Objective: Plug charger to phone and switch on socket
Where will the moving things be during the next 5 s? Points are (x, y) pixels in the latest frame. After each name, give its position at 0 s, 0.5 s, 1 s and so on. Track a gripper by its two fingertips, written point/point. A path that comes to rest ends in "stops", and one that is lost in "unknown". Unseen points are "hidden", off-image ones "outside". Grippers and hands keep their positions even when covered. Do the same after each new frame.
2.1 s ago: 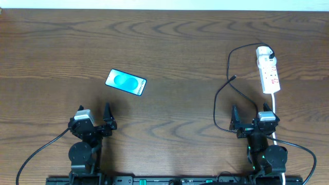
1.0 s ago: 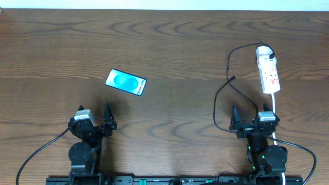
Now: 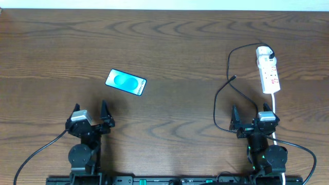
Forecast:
robot's left gripper: (80, 106)/(104, 102) (77, 100)/(102, 97) (57, 101)/(78, 99) (63, 63)/(86, 59) (72, 41)/(99, 32) (94, 76)/(118, 67) (88, 76)/(109, 61) (73, 62)/(88, 41) (92, 75)/(106, 52) (106, 78)/(114, 65) (110, 71)/(110, 70)

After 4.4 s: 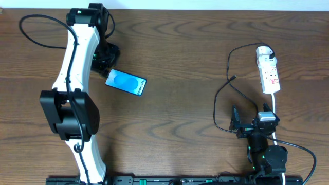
robot's left gripper: (106, 77)/(113, 65) (107, 75)/(113, 66) (115, 69)/(115, 68) (122, 72)/(124, 69) (122, 80)/(126, 73) (118, 87)/(129, 68) (118, 85)/(129, 65) (120, 86)/(130, 67) stops

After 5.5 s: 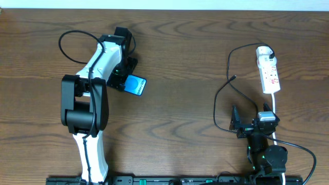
blue-screen smartphone: (126, 82) (126, 82) (126, 82) (126, 82) (126, 83) (126, 84) (130, 85) (141, 85) (151, 86) (160, 85) (166, 84)
robot's left gripper: (120, 90)/(130, 72) (120, 92)/(130, 74) (121, 92)/(130, 74) (121, 93)/(130, 74) (122, 92)/(130, 75) (123, 91)/(130, 78) (125, 92)/(135, 80) (136, 93)/(148, 82) (150, 92)/(161, 80) (159, 91)/(167, 77) (164, 88)/(170, 72)

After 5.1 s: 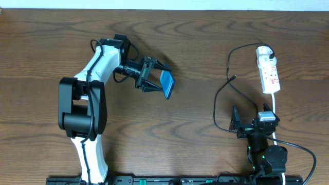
robot's right gripper: (235, 107)/(263, 104) (236, 104)/(262, 104) (244, 101)/(257, 107) (237, 98)/(255, 102) (223, 75)/(242, 81) (211, 67)/(224, 71) (180, 75)/(202, 77) (165, 80)/(187, 85) (162, 83)/(182, 86) (163, 82)/(176, 85) (162, 84)/(172, 86)

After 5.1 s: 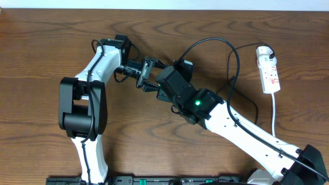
blue-screen smartphone: hidden hidden hidden hidden hidden hidden (189, 72) (187, 72) (185, 72) (183, 73) (176, 78)
robot's left gripper: (165, 88)/(171, 72) (165, 88)/(171, 72) (165, 88)/(171, 72) (165, 88)/(171, 72) (164, 90)/(173, 68) (151, 78)/(155, 55) (134, 66)/(141, 49) (89, 108)/(114, 93) (123, 89)/(137, 75) (158, 84)/(164, 68) (160, 80)/(164, 61)
robot's right gripper: (163, 84)/(171, 86) (166, 86)/(170, 87) (168, 87)/(169, 87) (169, 87)/(169, 87) (183, 86)/(183, 86) (218, 83)/(218, 83) (200, 80)/(200, 80) (195, 80)/(195, 80) (192, 80)/(192, 80) (191, 81)/(191, 81) (180, 89)/(180, 89)

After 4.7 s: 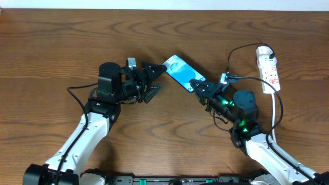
blue-screen smartphone: (184, 73) (171, 82) (169, 81) (169, 78) (169, 77) (159, 77) (151, 83) (152, 77) (154, 68) (158, 59) (163, 58)
robot's left gripper: (160, 85)/(166, 68) (161, 78)/(164, 60) (162, 76)/(162, 62) (167, 76)/(167, 70) (169, 75)/(170, 74) (162, 75)/(162, 75) (148, 83)/(148, 82) (154, 81)/(155, 81) (155, 70)/(155, 69) (155, 52)/(155, 52) (164, 61)/(164, 60)
robot's right gripper: (191, 82)/(191, 82) (178, 90)/(178, 90) (175, 90)/(175, 90) (176, 88)/(176, 88) (176, 86)/(176, 87) (173, 88)/(173, 99) (178, 81)/(187, 90) (195, 70)/(205, 82) (198, 80)/(210, 93) (199, 84)/(211, 97) (198, 87)/(213, 98)

